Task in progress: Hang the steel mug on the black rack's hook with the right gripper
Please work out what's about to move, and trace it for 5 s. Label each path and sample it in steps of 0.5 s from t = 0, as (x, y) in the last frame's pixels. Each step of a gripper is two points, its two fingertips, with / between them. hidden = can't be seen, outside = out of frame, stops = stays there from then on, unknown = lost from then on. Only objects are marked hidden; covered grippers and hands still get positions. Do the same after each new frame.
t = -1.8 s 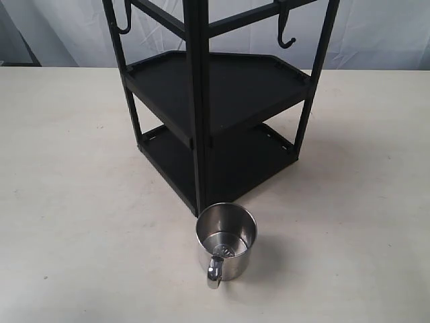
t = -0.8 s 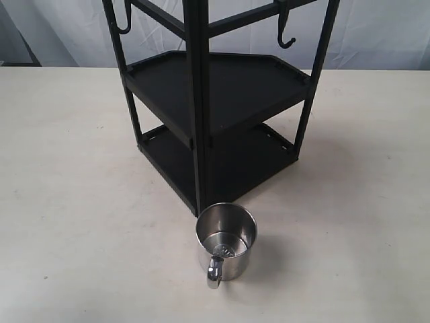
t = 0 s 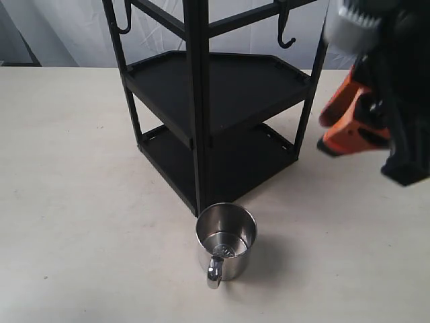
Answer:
steel mug: (226, 243) (226, 243) (226, 243) (226, 243) (226, 243) (226, 243) (226, 242) (194, 260) (152, 285) (195, 213) (261, 132)
robot's right gripper: (327, 140)/(331, 109) (262, 247)/(253, 199) (229, 210)/(225, 164) (250, 235)/(239, 192) (256, 264)/(240, 221) (249, 268)/(234, 227) (243, 263)/(237, 248) (209, 289)/(208, 286) (162, 299)/(163, 296) (191, 230)/(192, 228) (283, 116)/(284, 115)

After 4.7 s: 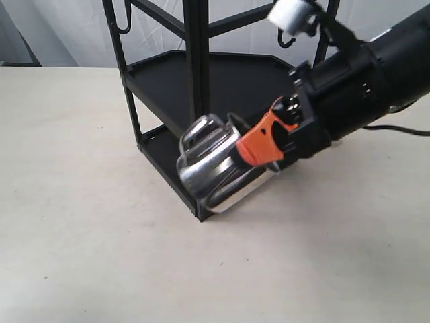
steel mug: (226, 165) (285, 110) (296, 94) (306, 78) (304, 71) (296, 76) (293, 80) stops
robot's right gripper: (237, 156)/(238, 155) (294, 103)/(295, 103) (293, 82)/(294, 82) (326, 59)/(327, 59) (319, 61)/(320, 61) (311, 68)/(311, 68) (308, 70)/(309, 71) (308, 71)/(310, 72) (307, 76)/(315, 80) (309, 66)/(319, 70) (331, 30)/(337, 31)

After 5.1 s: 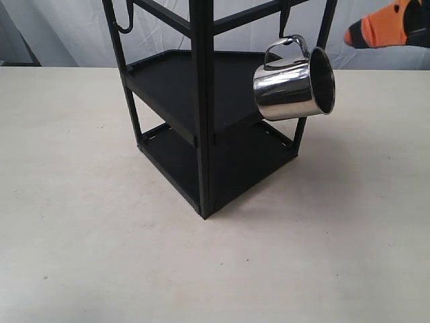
robot's right gripper: (357, 31)/(357, 31) outside outside outside outside outside outside outside stops

